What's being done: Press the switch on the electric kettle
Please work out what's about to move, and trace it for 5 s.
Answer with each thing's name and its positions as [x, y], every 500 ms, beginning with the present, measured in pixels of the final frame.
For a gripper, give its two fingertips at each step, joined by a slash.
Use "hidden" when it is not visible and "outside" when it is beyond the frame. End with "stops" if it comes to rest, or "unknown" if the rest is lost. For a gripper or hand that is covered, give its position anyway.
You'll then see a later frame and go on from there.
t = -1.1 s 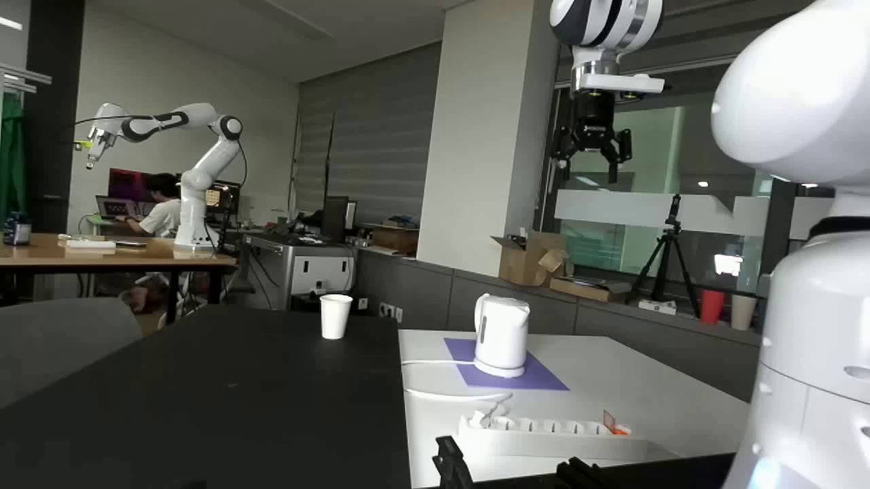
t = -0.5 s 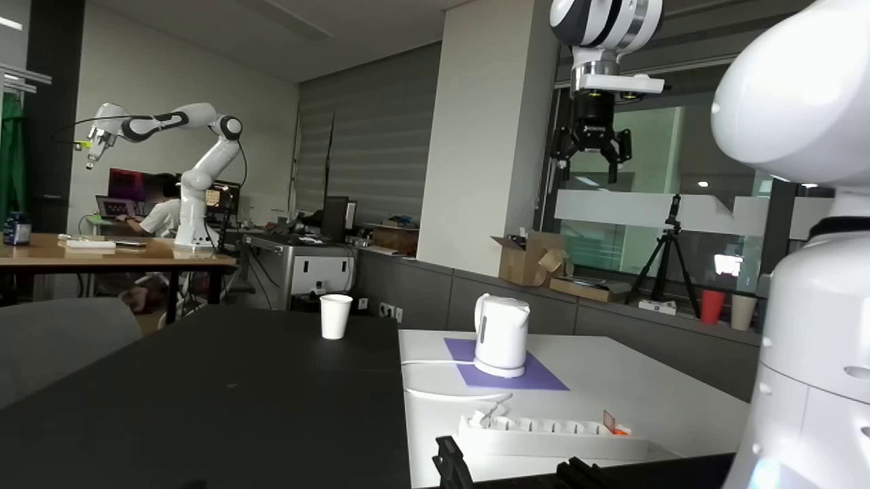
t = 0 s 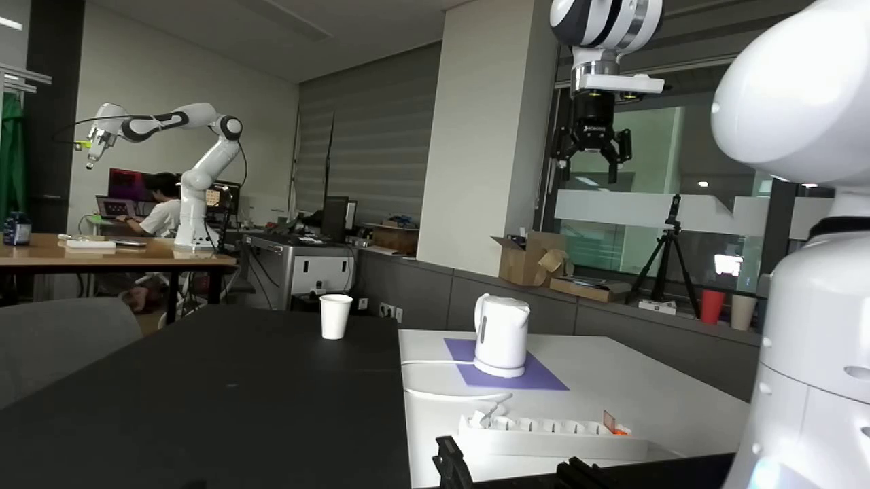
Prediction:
gripper: [610, 183]/[568, 181] [610, 183]/[568, 181] [609, 184]/[567, 181] [592, 206]/[557, 203] [557, 236]/[538, 235] [526, 251]/[523, 251] [520, 252]/[519, 252] [517, 254]/[517, 254] [504, 280]/[504, 280] [494, 290]/[494, 290] [484, 292]/[484, 292]

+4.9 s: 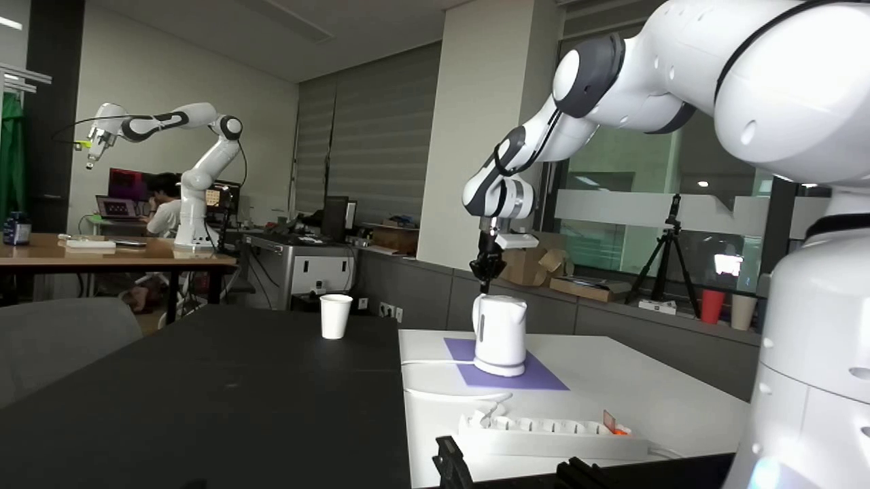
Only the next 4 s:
gripper: [485, 292]/[485, 292] [480, 290]/[480, 290] [482, 291]/[481, 291] [485, 292]/[484, 292] [491, 293]/[491, 294] [494, 295]/[494, 295] [494, 270]/[493, 270] [518, 244]/[510, 243] [525, 224]/[508, 223]

